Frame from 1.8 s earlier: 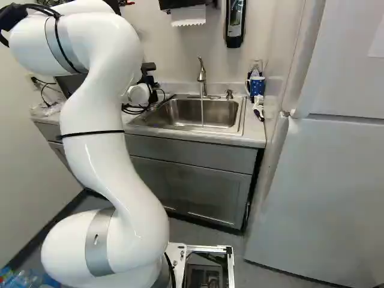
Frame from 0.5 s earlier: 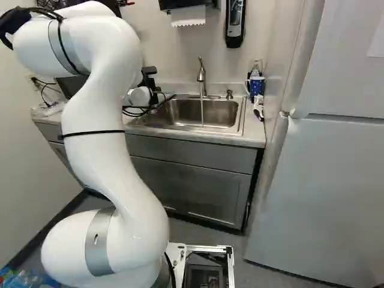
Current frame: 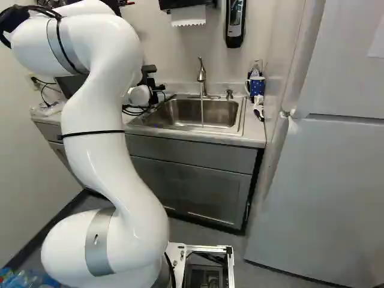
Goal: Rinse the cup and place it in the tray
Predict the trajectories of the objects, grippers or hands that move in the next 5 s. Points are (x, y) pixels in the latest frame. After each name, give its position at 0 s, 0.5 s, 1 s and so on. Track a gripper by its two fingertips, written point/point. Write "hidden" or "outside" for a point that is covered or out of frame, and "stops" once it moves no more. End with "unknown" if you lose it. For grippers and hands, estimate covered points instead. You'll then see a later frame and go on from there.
black robot gripper: (138, 89)/(162, 89) (136, 86)/(162, 84) (135, 81)/(161, 79) (133, 76)/(160, 75) (135, 71)/(163, 70) (139, 66)/(167, 64) (145, 60)/(174, 58) (152, 54)/(181, 51) (161, 52)/(188, 50) (168, 54)/(195, 52) (172, 55)/(198, 54)

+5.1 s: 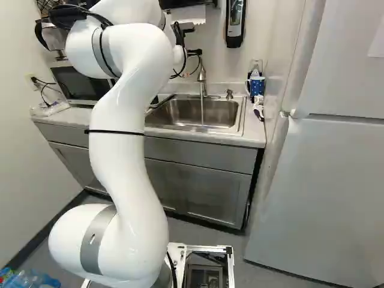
black robot gripper: (172, 55)/(199, 54) (172, 57)/(199, 56) (172, 59)/(199, 58) (170, 60)/(198, 60) (169, 60)/(198, 60) (171, 59)/(200, 59) (173, 58)/(203, 59) (174, 61)/(205, 61) (175, 68)/(206, 69) (177, 85)/(206, 84) (177, 95)/(206, 95)

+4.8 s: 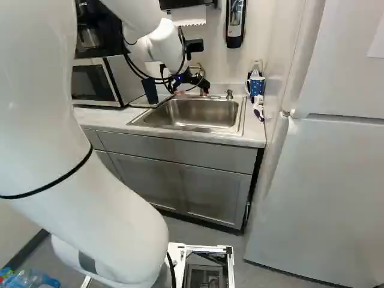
dark blue cup: (150, 91) (150, 91) (150, 91) (152, 91) (154, 90) (156, 90) (160, 88) (164, 86) (169, 84) (174, 82) (179, 80)
metal faucet handle: (201, 67) (201, 67) (201, 67) (202, 66) (204, 66) (205, 65) (207, 65) (210, 64) (213, 63) (217, 62) (220, 62)

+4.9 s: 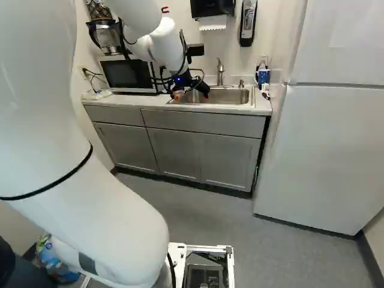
black robot gripper: (176, 99)/(206, 98) (176, 100)/(205, 99) (175, 101)/(204, 100) (174, 104)/(203, 104) (172, 108)/(202, 108) (169, 114)/(199, 114) (164, 121)/(196, 122) (160, 129)/(193, 129) (158, 134)/(191, 135) (156, 137)/(190, 137) (156, 137)/(190, 138)

